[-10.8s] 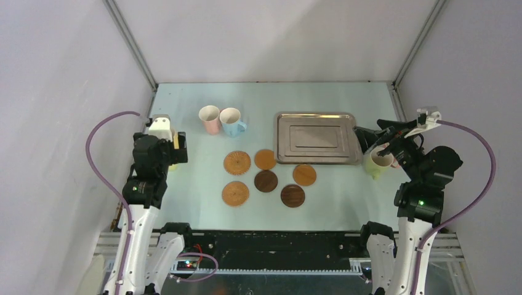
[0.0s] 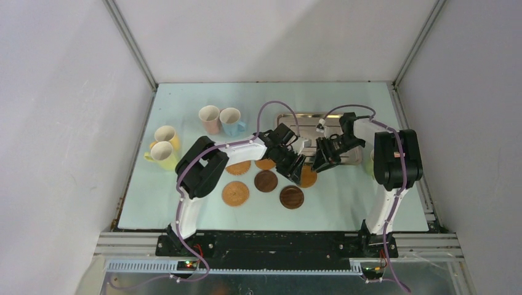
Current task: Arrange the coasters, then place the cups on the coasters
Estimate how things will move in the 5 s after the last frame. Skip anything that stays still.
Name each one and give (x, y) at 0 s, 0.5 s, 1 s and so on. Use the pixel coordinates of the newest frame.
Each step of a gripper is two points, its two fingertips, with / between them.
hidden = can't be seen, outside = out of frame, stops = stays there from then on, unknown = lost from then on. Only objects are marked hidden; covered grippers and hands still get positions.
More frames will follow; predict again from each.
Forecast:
left gripper: (299, 183)/(294, 181) (298, 182)/(293, 180) (298, 181)/(292, 180) (297, 181)/(291, 179) (296, 180)/(291, 179) (295, 180)/(290, 178) (296, 180)/(291, 178) (303, 173)/(298, 172) (304, 171)/(300, 169) (295, 174)/(290, 172) (293, 174)/(288, 172)

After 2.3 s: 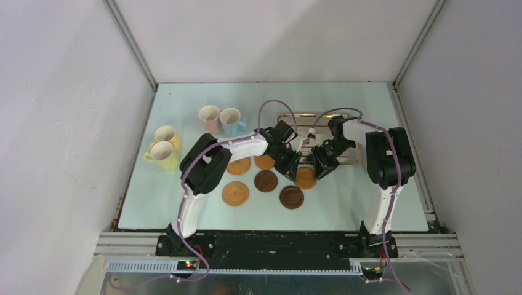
left gripper: (295, 180)/(290, 178) (295, 180)/(290, 178) (297, 178)/(292, 176) (308, 168)/(303, 166) (298, 175)/(293, 173) (293, 171)/(288, 170) (293, 176)/(288, 174) (295, 180)/(290, 178) (296, 178)/(290, 177) (297, 178)/(292, 177) (301, 177)/(296, 176)
right gripper: (315, 177)/(318, 179) (315, 172)/(317, 175) (313, 168)/(317, 171) (318, 161)/(321, 164) (312, 169)/(315, 171) (310, 173)/(313, 175) stops

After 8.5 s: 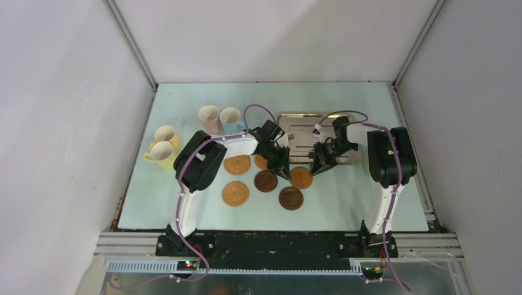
left gripper: (290, 179)/(286, 178) (290, 178)/(287, 177) (291, 178)/(288, 176) (284, 171)/(276, 168) (267, 162)/(251, 156) (254, 162)/(238, 156) (249, 161)/(234, 155) (255, 162)/(240, 156) (268, 165)/(253, 157) (276, 166)/(262, 162) (277, 166)/(267, 167)
right gripper: (311, 173)/(313, 175) (306, 173)/(309, 175) (302, 174)/(304, 175) (299, 174)/(305, 176) (294, 179)/(304, 181) (292, 184)/(303, 187) (291, 186)/(301, 190) (287, 187)/(301, 194) (284, 187)/(303, 196) (284, 186)/(306, 198) (286, 183)/(307, 195)

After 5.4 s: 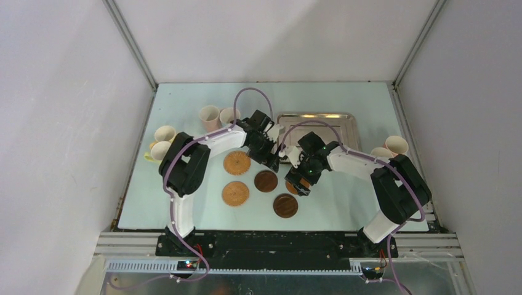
left gripper: (278, 169)/(268, 166) (285, 174)/(272, 172) (285, 177)/(272, 172) (284, 177)/(271, 171) (284, 177)/(271, 171) (289, 175)/(277, 171) (297, 174)/(285, 171) (292, 171)/(279, 167) stops
right gripper: (287, 180)/(308, 195) (290, 179)/(309, 195) (289, 182)/(309, 197) (286, 185)/(306, 199) (284, 187)/(305, 199) (285, 178)/(308, 192) (287, 168)/(311, 183) (290, 173)/(307, 189) stops

